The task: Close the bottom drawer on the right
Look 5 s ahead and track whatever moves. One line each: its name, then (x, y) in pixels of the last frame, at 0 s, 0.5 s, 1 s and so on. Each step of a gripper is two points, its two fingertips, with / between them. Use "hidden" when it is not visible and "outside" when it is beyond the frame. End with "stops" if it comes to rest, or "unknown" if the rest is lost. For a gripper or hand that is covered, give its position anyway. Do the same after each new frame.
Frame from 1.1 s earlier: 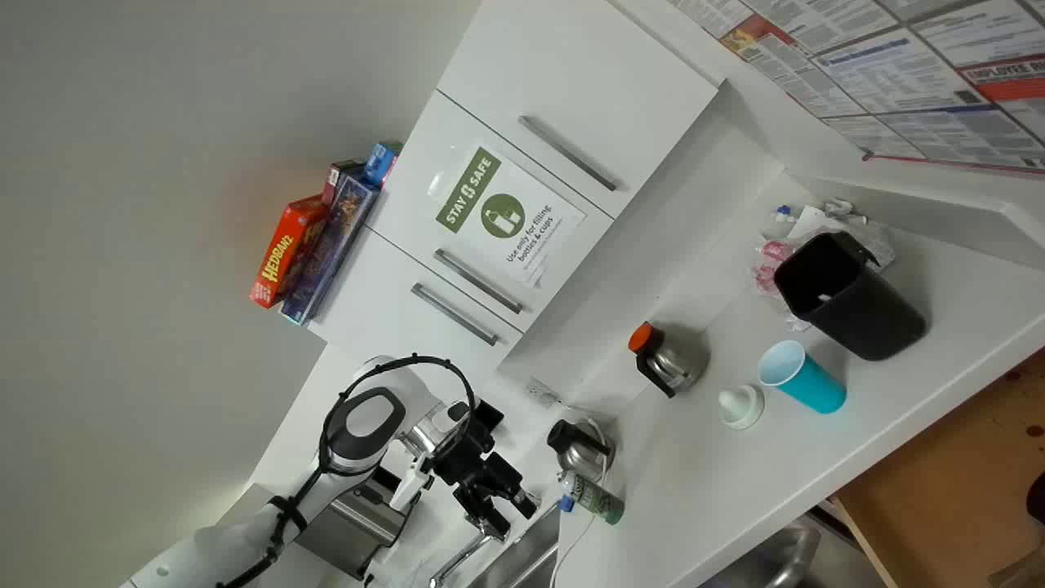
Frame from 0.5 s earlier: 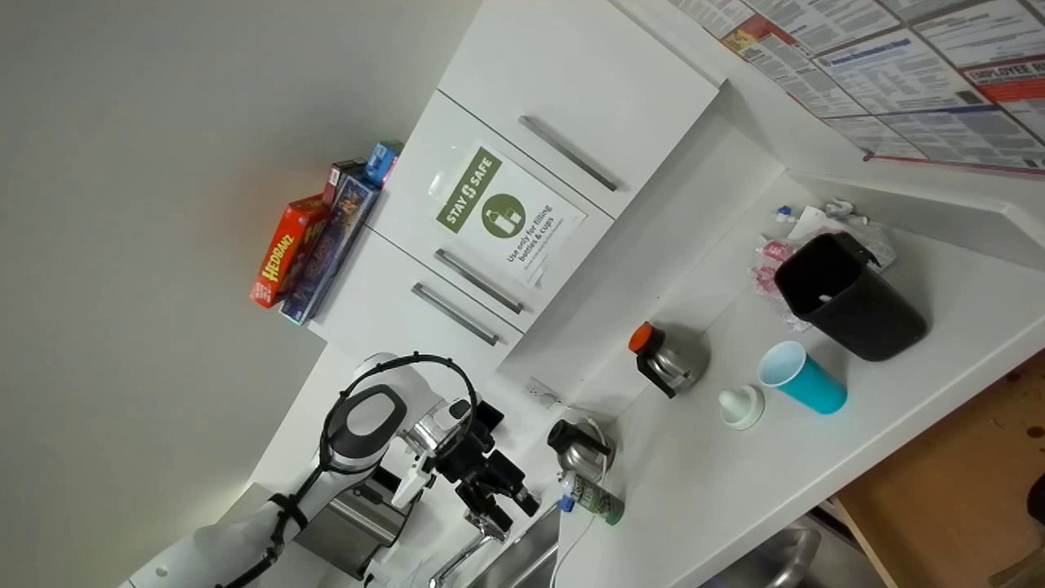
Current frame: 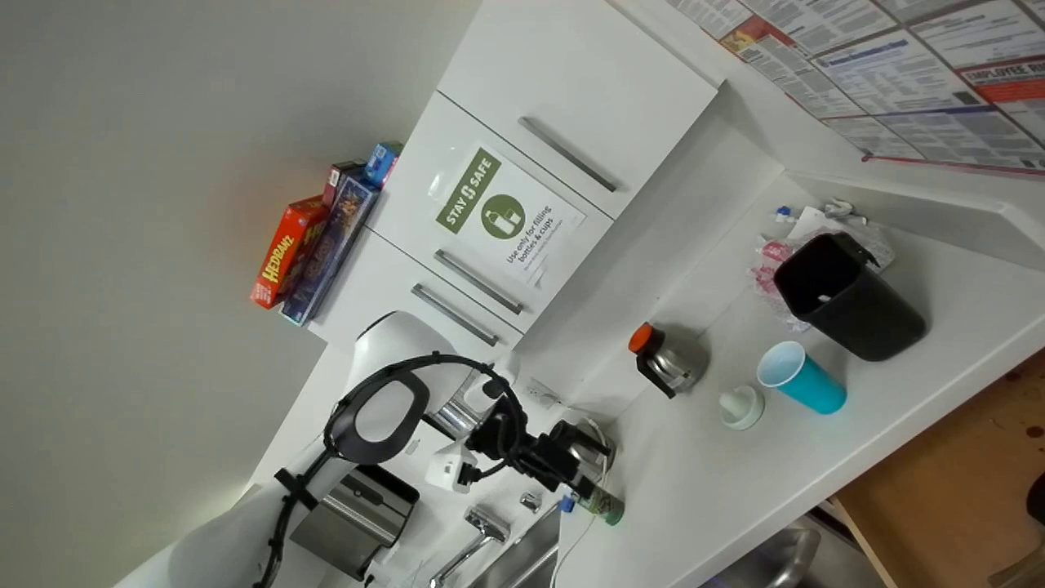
gripper: (589, 490)/(557, 486) (711, 524)/(658, 488) (764, 565)/(702, 517) (785, 555)/(719, 488) outside/(843, 493) outside/(971, 536) outside outside outside outside outside

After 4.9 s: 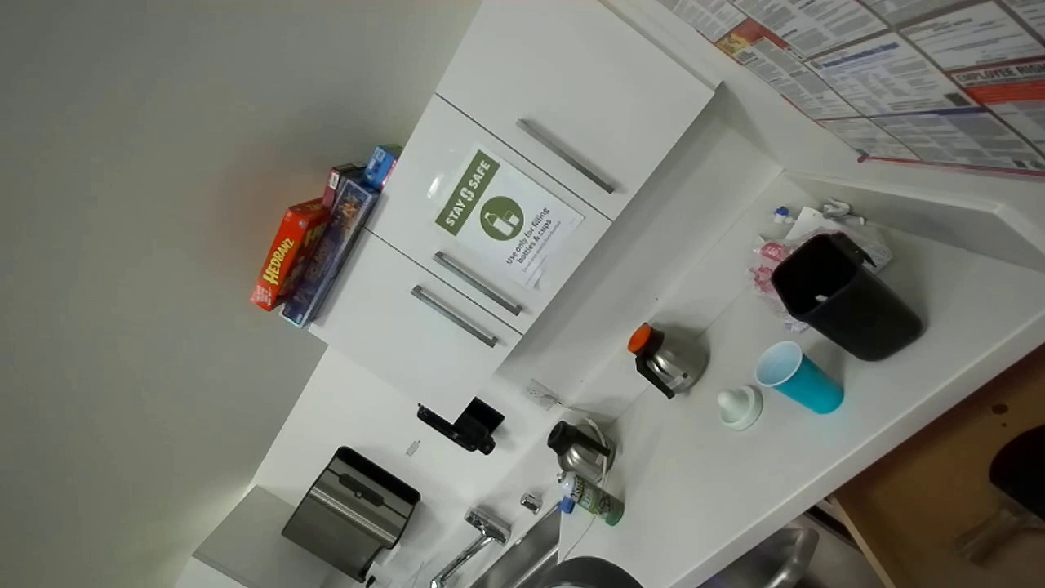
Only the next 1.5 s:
wooden drawer with white front: (967, 500) (961, 494) (949, 479) (937, 462)
gripper: outside outside (973, 498)/(973, 498) (923, 464)/(923, 463)

